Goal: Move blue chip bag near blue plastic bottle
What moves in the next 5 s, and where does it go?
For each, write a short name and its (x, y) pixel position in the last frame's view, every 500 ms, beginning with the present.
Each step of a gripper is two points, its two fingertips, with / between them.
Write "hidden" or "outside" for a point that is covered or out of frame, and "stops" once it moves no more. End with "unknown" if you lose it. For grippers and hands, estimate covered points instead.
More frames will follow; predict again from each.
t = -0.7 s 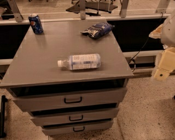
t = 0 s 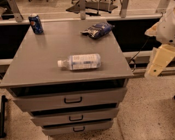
robot gripper with yellow fingers: (148, 77)/(145, 33) (138, 66)/(138, 26) (127, 55)/(130, 18) (115, 46)/(122, 14) (102, 43)/(116, 16) (95, 39)/(109, 18) (90, 36)/(104, 19) (90, 36)/(102, 20) (90, 36)/(100, 22) (92, 35)/(98, 25) (92, 31)/(95, 26)

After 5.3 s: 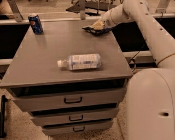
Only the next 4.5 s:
blue chip bag: (99, 29) (97, 29) (91, 31) (86, 36) (82, 40) (78, 42) (76, 43) (75, 46) (75, 48) (75, 47)
robot gripper with yellow fingers: (91, 28)/(93, 25) (87, 28)/(89, 26) (81, 29)/(82, 27) (77, 34)/(78, 31) (71, 37)/(73, 35) (67, 40)/(69, 37) (65, 41)/(66, 39) (62, 44)/(67, 37) (62, 49)/(72, 30) (80, 45)/(90, 26)

